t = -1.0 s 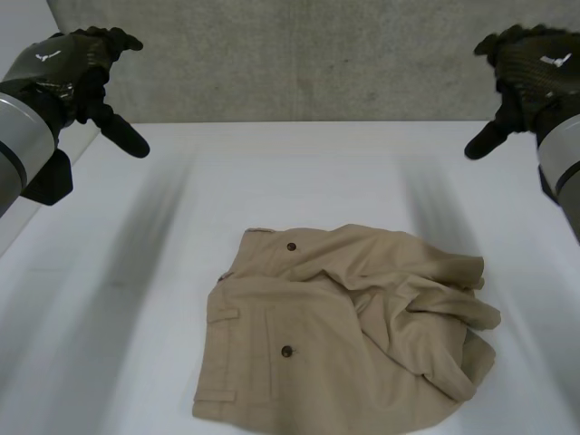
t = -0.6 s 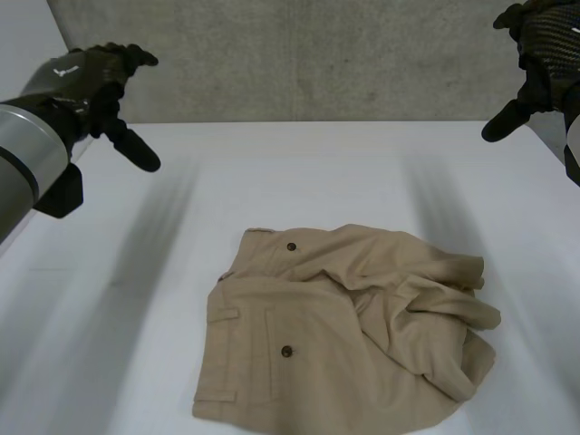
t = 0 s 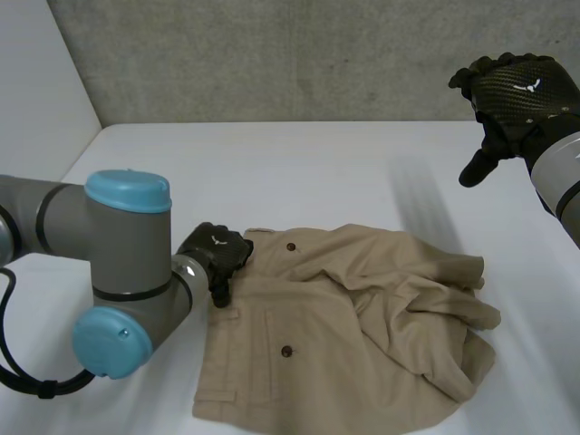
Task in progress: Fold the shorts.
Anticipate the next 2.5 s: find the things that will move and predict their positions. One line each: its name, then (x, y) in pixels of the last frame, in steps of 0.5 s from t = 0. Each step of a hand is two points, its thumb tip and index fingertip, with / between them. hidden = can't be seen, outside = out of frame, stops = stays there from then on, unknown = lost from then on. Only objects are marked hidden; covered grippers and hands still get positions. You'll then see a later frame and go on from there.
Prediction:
khaki shorts: (336, 327) (337, 327) (189, 231) (200, 227) (225, 245) (248, 264)
left robot hand: (222, 303)/(250, 246) (228, 300)/(258, 252) (60, 156)/(60, 131) (255, 222)/(259, 197) (220, 228)/(218, 169) (146, 221)/(138, 129)
right robot hand: (464, 182)/(451, 84) (466, 190)/(449, 95) (462, 194)/(446, 101) (468, 182)/(453, 86) (416, 207)/(391, 114) (362, 235)/(327, 144)

